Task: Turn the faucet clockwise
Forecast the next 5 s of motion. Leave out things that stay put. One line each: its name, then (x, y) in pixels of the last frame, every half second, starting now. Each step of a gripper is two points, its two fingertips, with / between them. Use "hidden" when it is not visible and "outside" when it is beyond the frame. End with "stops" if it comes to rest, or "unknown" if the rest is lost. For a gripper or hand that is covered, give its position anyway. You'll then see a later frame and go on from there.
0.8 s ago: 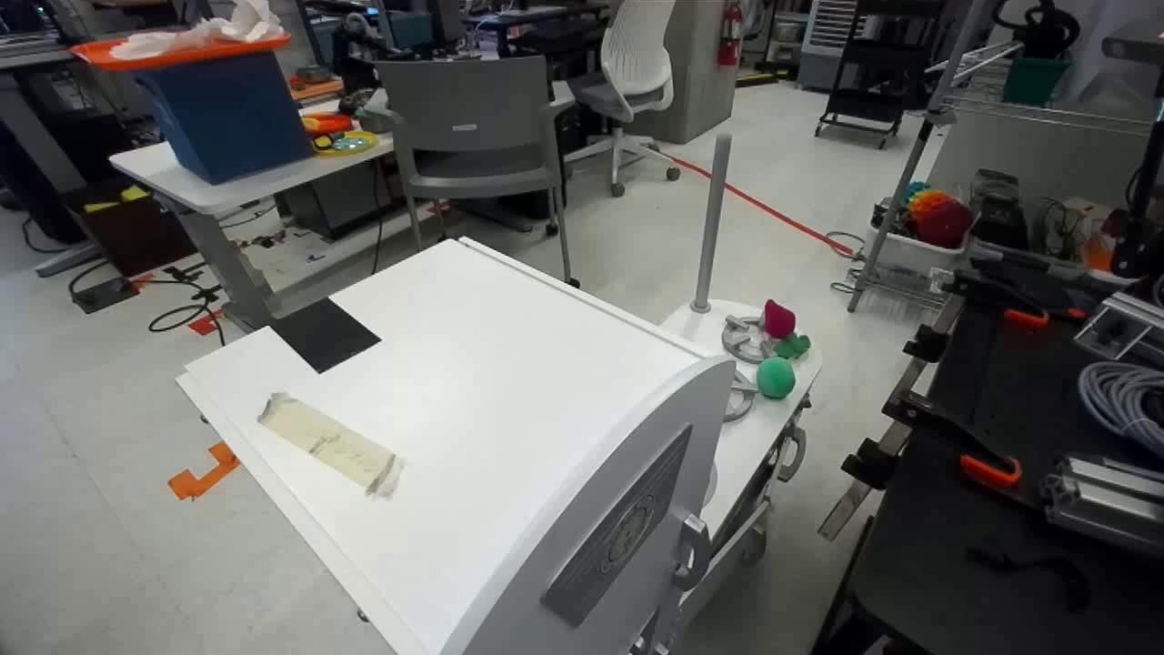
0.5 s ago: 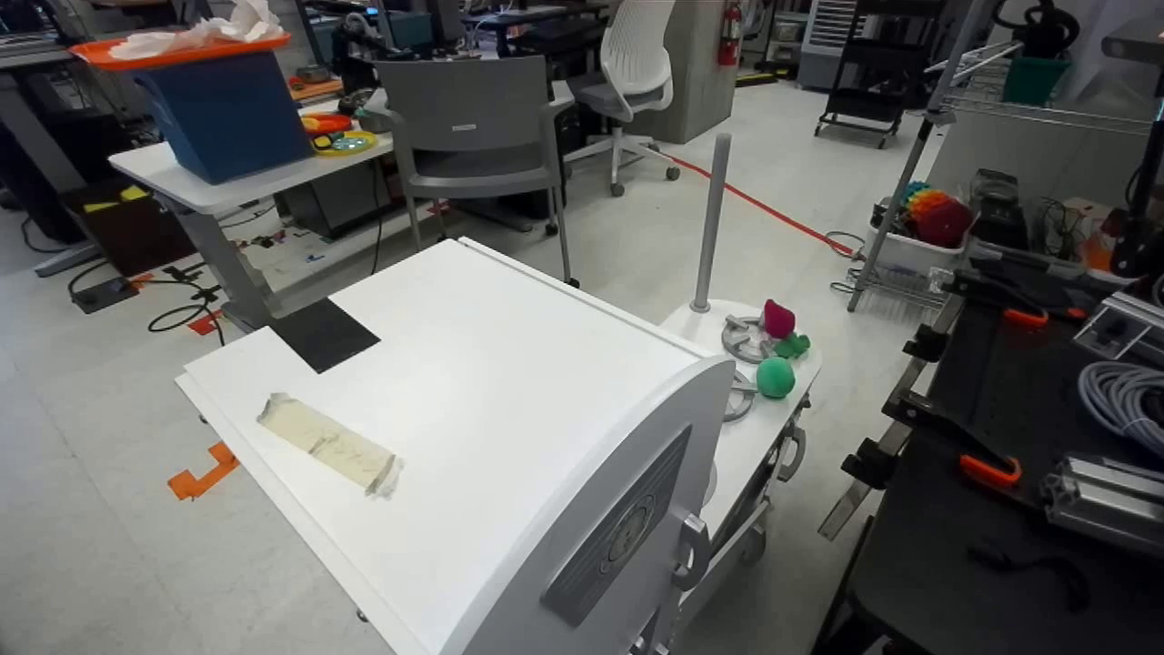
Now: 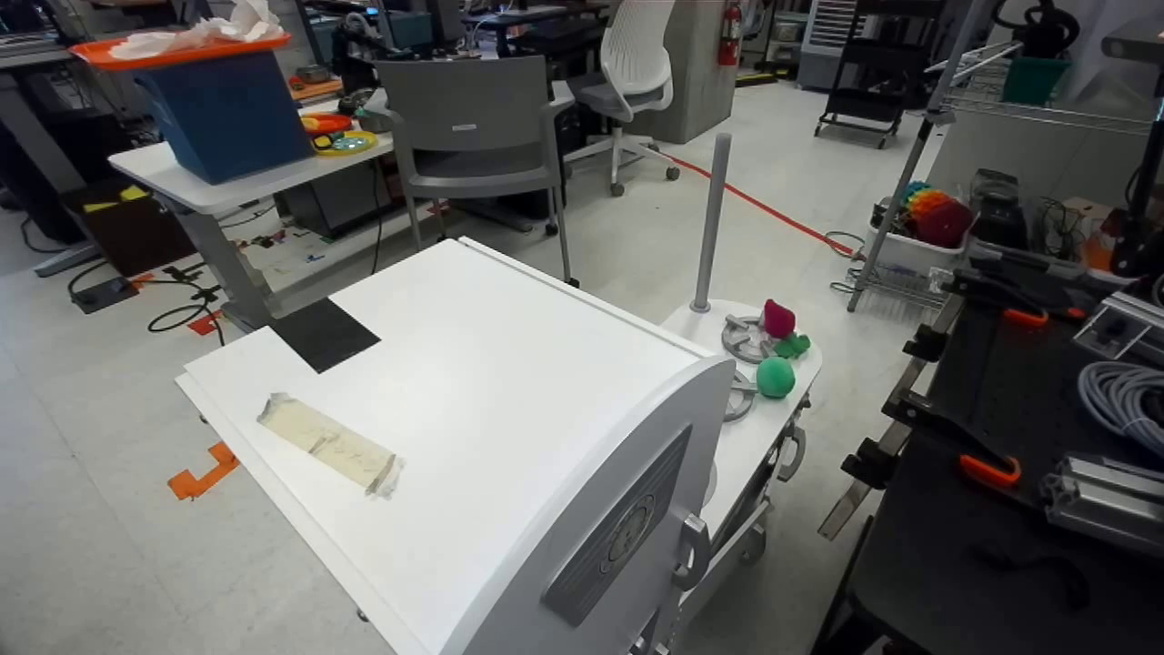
robot gripper: outside (818, 158)/(818, 186) (777, 215)/(785, 241) (733, 275)/(749, 301) (691, 329)/(717, 355) (665, 342)/(703, 371) (644, 343)/(692, 373) (641, 347)/(693, 376) (650, 355)/(702, 381) (656, 358)/(705, 384) (677, 370)/(693, 378)

